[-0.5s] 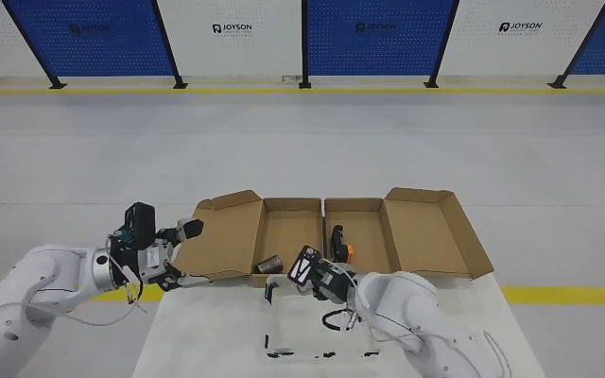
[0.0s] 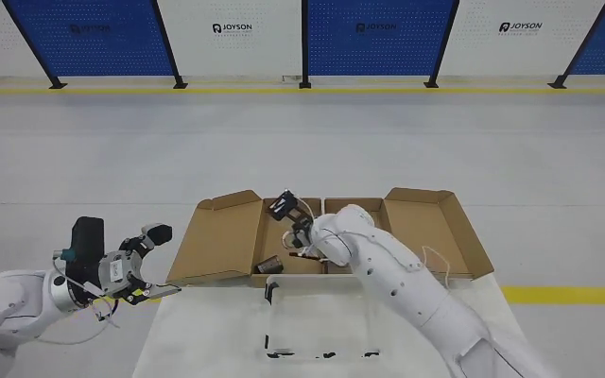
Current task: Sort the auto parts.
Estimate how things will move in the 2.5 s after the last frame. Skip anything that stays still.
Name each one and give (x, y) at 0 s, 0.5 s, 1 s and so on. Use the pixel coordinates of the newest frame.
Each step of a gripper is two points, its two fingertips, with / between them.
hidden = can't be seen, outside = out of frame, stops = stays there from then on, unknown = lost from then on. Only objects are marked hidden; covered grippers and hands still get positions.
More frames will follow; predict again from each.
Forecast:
white ring: (290, 240) (291, 250) (292, 260) (293, 266) stops
right gripper: (291, 234)/(286, 245) (297, 233)/(289, 249) (303, 231)/(292, 253) (313, 231)/(298, 261) (330, 233)/(311, 272) (348, 235)/(325, 284)

